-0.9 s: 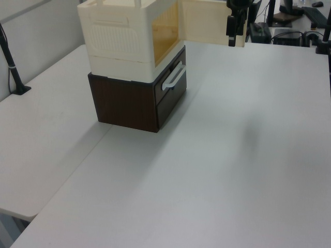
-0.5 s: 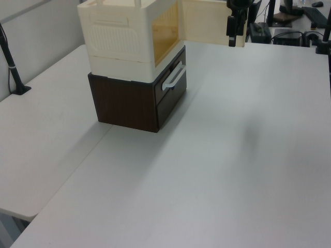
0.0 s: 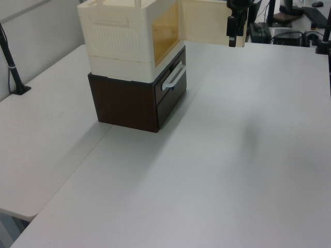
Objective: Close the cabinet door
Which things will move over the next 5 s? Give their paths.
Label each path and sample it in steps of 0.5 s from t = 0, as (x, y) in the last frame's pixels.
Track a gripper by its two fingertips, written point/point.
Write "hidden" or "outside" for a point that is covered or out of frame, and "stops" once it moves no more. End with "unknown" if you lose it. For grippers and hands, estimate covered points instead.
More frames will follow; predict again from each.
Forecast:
cream cabinet door with orange handle: (214, 22) (214, 22) (214, 22) (214, 22) (214, 22) (214, 22) (210, 25) (197, 30) (186, 31) (167, 32) (167, 32)
gripper: (240, 35)/(233, 45) (237, 42)/(236, 45) (235, 31)/(235, 31) outside outside outside (228, 2)/(228, 2) (208, 17)/(208, 17) (188, 17)/(188, 17) (181, 13)/(181, 13) (185, 24)/(185, 24)

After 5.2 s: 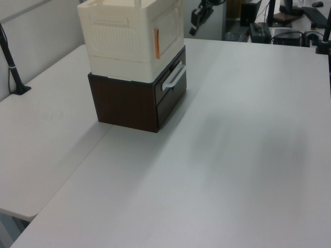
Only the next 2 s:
gripper: (192, 33)/(192, 33) (224, 42)/(223, 43) (239, 42)/(238, 44) (245, 38)/(242, 43) (247, 31)/(240, 42)

